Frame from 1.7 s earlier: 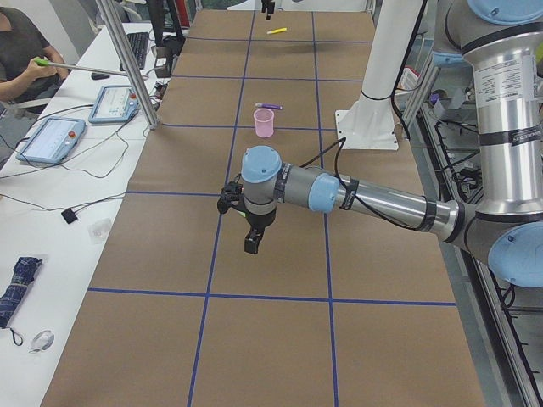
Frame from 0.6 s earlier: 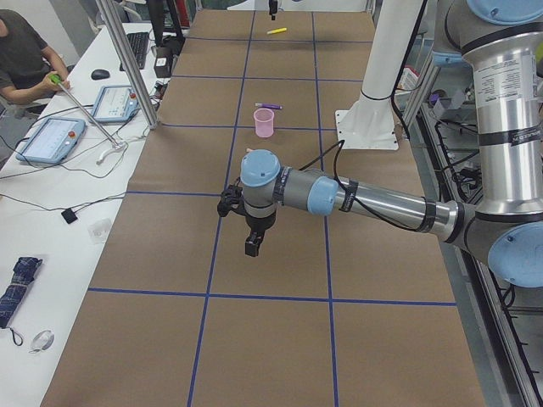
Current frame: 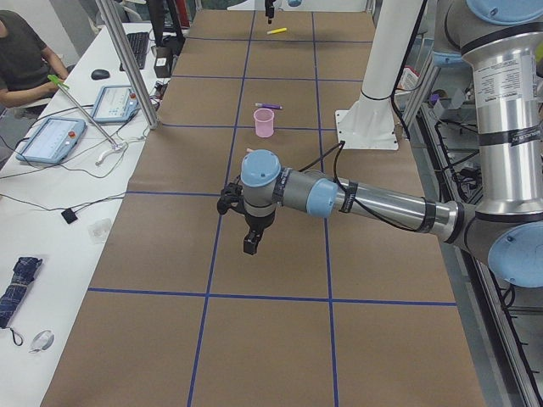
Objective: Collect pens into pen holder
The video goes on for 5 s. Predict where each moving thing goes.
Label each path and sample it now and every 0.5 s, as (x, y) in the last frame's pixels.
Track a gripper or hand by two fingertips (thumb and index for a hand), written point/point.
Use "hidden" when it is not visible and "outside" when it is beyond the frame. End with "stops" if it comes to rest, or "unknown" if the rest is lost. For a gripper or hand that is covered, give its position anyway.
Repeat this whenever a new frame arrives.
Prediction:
yellow pen: (277, 31) (277, 31) (277, 31) (277, 31) (277, 31) (272, 31) (261, 31) (255, 42) (254, 66) (255, 85) (258, 99)
robot's left gripper: (253, 251)/(265, 226) (254, 253)/(266, 228) (253, 252)/(266, 226) (254, 251)/(266, 226) (253, 250)/(266, 225) (253, 250)/(266, 225) (254, 242)/(267, 216) (259, 234)/(269, 208) (258, 233)/(268, 208) stops
robot's right gripper: (270, 24)/(267, 17) (271, 29)/(266, 21) (274, 31)/(270, 25) (275, 33)/(271, 28) (275, 34)/(273, 30) (272, 33)/(271, 32) (258, 28)/(257, 27) (245, 35)/(245, 35) (244, 60)/(244, 60) (254, 84)/(254, 83) (254, 95)/(255, 94)

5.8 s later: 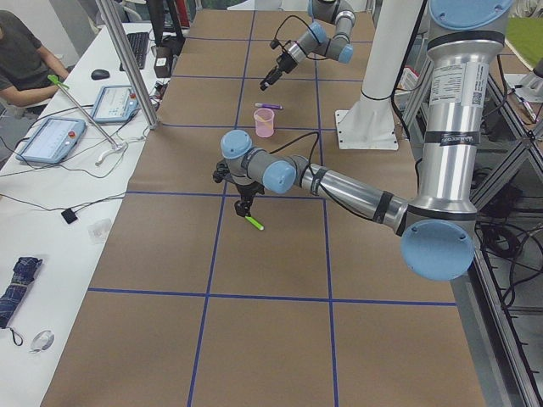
green pen: (252, 220) (252, 220) (252, 220) (252, 220) (252, 217) (250, 208) (249, 196) (254, 138) (260, 108) (263, 104) (263, 111)
robot's left gripper: (248, 215)/(261, 195) (240, 213)/(256, 199) (241, 216)/(258, 204) (241, 221)/(256, 211) (241, 222)/(253, 213) (246, 221)/(249, 218) (244, 195)/(246, 193) (245, 131)/(248, 129) (259, 105)/(262, 104) (259, 100)/(261, 98) (250, 105)/(260, 99)
robot's right gripper: (260, 90)/(260, 86) (261, 81)/(261, 78) (260, 60)/(261, 58) (262, 47)/(262, 45) (261, 47)/(262, 45) (261, 48)/(262, 45) (260, 45)/(261, 43) (257, 42)/(259, 40) (256, 43)/(258, 41) (255, 43)/(258, 41) (257, 52)/(260, 49)

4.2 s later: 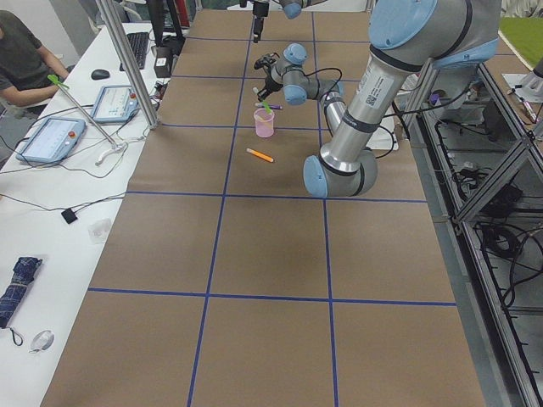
green pen: (263, 101) (263, 108) (264, 115) (264, 121) hidden hidden hidden hidden hidden hidden hidden
purple pen: (268, 106) hidden hidden hidden hidden hidden hidden hidden hidden hidden (255, 88)
robot's left gripper: (260, 101)/(262, 99) (256, 101)/(261, 98) (248, 115)/(258, 107) (245, 129)/(256, 120) (246, 138)/(257, 128) stops
robot's right gripper: (255, 43)/(258, 41) (255, 45)/(257, 43) (259, 63)/(262, 60) (262, 86)/(267, 82) (259, 103)/(266, 95) (261, 108)/(267, 101) (263, 109)/(268, 102) (264, 108)/(268, 103) (265, 109)/(268, 104) (265, 107)/(267, 105) (253, 91)/(254, 89)

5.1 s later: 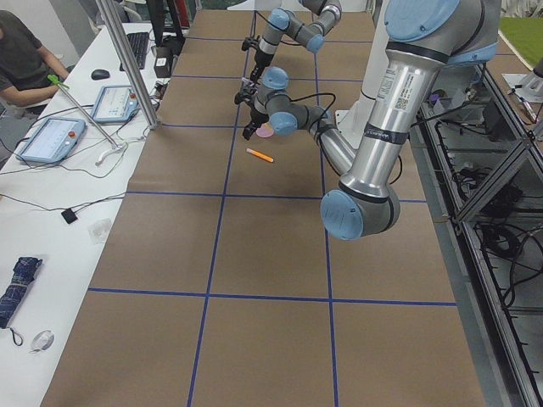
robot's left gripper: (247, 139)/(258, 128) (246, 138)/(257, 127) (246, 139)/(257, 128) (246, 142)/(256, 131) (246, 151)/(256, 141) (246, 160)/(257, 150) (249, 159)/(260, 150) (254, 158)/(264, 149) (255, 159)/(264, 150) (257, 159)/(263, 153) (258, 155)/(260, 153)
robot's right gripper: (251, 88)/(253, 86) (250, 85)/(251, 83) (256, 96)/(257, 95) (258, 97)/(260, 93) (258, 82)/(262, 76) (259, 70)/(262, 63) stops

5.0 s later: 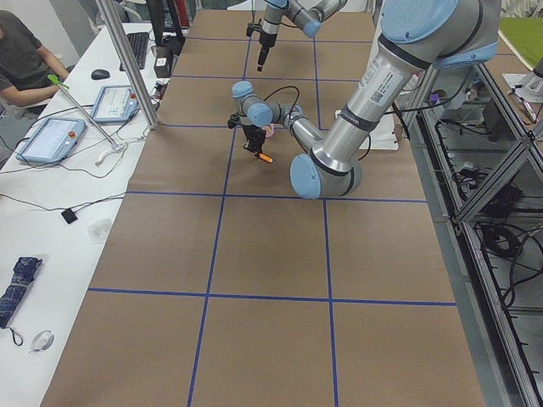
orange pen: (260, 155) (257, 121) (258, 115) (261, 114) (263, 114) hidden hidden hidden (263, 114) stops
robot's left gripper: (259, 156)/(261, 154) (256, 124)/(258, 122) (251, 98)/(252, 95) (254, 102)/(256, 100) (253, 106)/(258, 100) (251, 108)/(261, 95) (241, 149)/(250, 133) (229, 222)/(240, 200) (234, 278)/(242, 250) (243, 289)/(249, 260) (244, 290)/(250, 261)
robot's right gripper: (259, 71)/(262, 63) (259, 70)/(262, 62) (258, 69)/(261, 62) (258, 69)/(261, 62) (258, 69)/(261, 61) (257, 67)/(261, 60) (256, 48)/(258, 41) (256, 22)/(256, 16) (261, 19)/(261, 13) (257, 14)/(257, 8) (258, 13)/(257, 7)

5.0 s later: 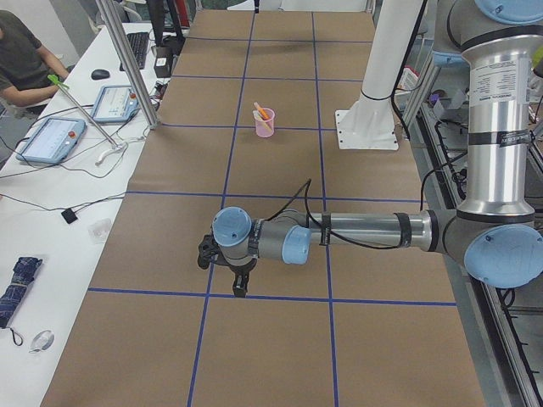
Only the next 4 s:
hand on the right: (62, 79)/(65, 82) (62, 79)/(65, 82) (62, 79)/(65, 82) (60, 77)/(64, 81) (55, 73)/(60, 79) (51, 68)/(56, 77) (53, 71)/(58, 78) (56, 74)/(60, 80) (59, 76)/(63, 81)
robot's left gripper: (244, 290)/(250, 261) (241, 282)/(249, 254) (232, 294)/(243, 267) (240, 292)/(247, 264) (241, 298)/(246, 270) (238, 297)/(244, 269) (233, 291)/(239, 262) stops

